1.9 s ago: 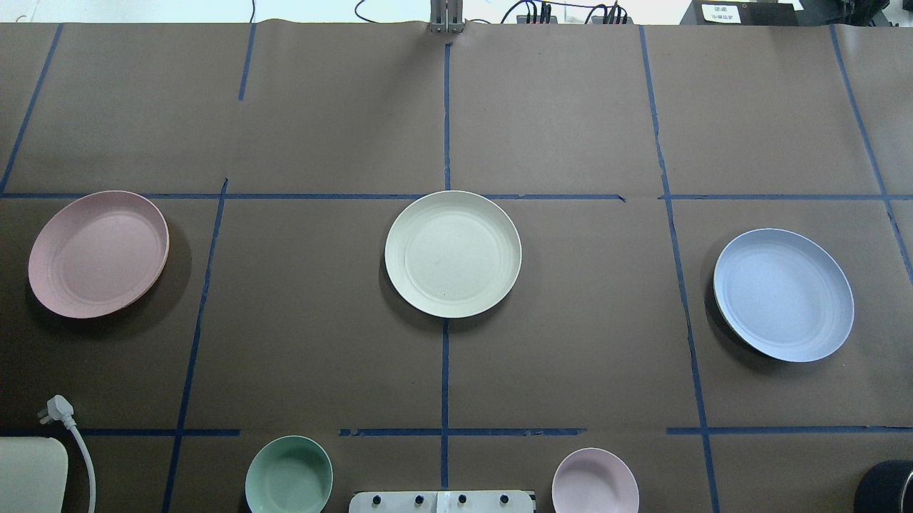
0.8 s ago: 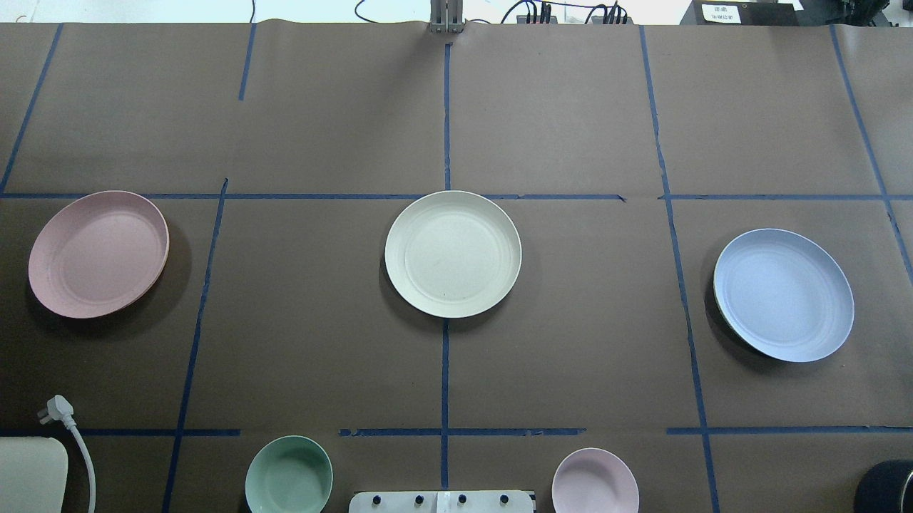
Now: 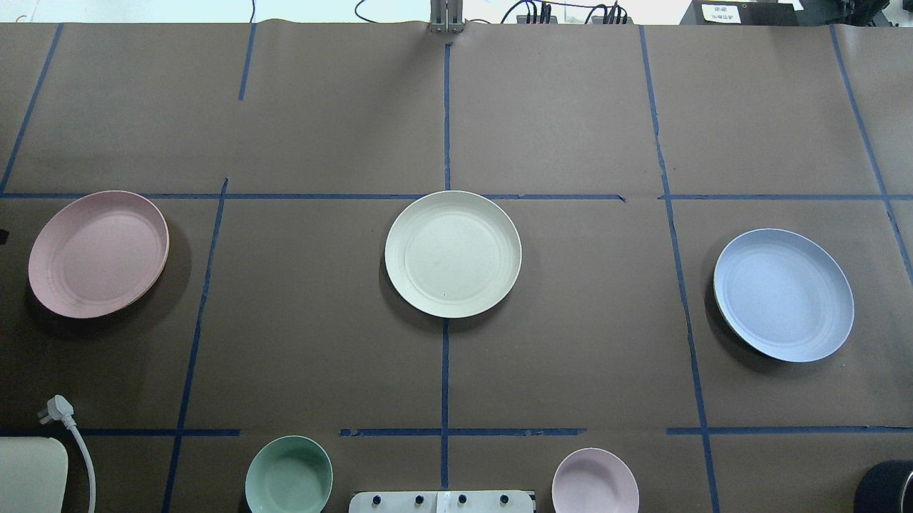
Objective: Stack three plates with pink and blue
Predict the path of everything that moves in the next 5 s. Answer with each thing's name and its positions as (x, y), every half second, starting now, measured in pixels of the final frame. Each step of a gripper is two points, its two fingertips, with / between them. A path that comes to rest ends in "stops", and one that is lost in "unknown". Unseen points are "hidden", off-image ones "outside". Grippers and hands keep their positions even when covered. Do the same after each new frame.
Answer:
pink plate: (98, 254) (98, 254) (96, 256) (132, 243) (256, 207) (376, 218) (438, 243) (455, 252) stops
robot's left gripper: outside/(5, 236) (4, 266)/(47, 266) (31, 271)/(47, 269) (60, 256)/(63, 256) (180, 223)/(182, 222) (337, 243)/(339, 242) (384, 270)/(386, 269) (351, 272)/(385, 264) (173, 192)/(222, 198) outside outside

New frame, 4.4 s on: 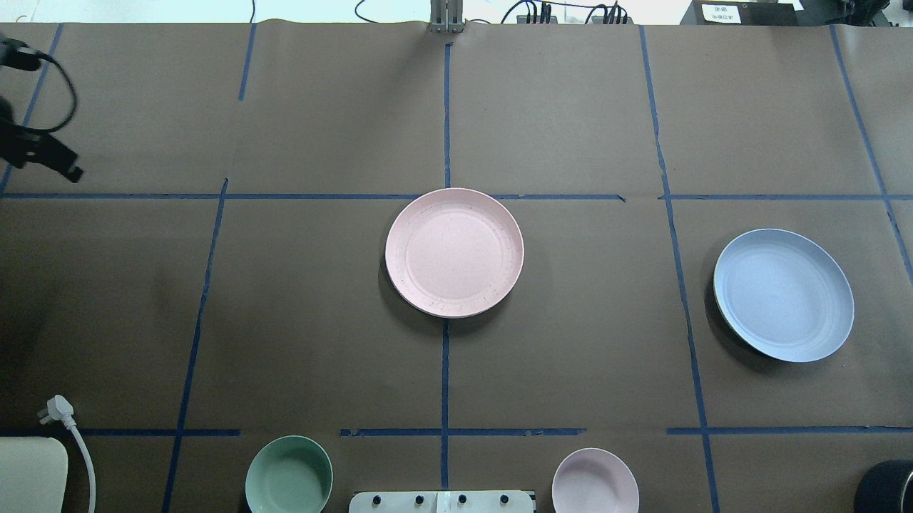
blue plate: (783, 295) (783, 295) (783, 295) (783, 295) (783, 295) (780, 296) (744, 274) (636, 226) (504, 220) (462, 242) (454, 251)
robot's left gripper: outside/(4, 179) outside outside stops
robot's right gripper: outside outside (911, 231)/outside (848, 263)/(895, 266) (828, 291)/(870, 292) (836, 297)/(844, 297) (819, 286)/(822, 286) (699, 233)/(701, 234) (559, 234)/(562, 235) (521, 254)/(525, 256) (512, 239)/(544, 253)

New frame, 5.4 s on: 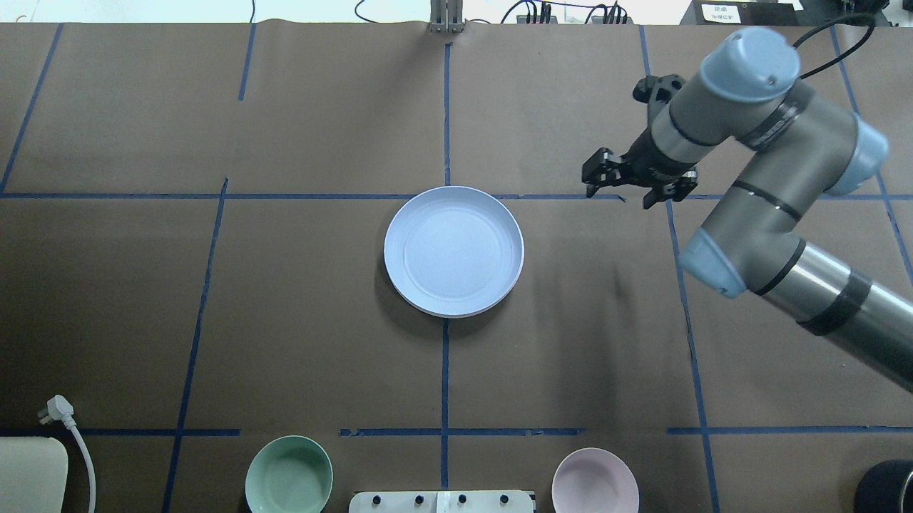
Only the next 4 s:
robot's right gripper: (592, 194)/(644, 204) (815, 166)/(867, 159) outside outside outside outside outside stops

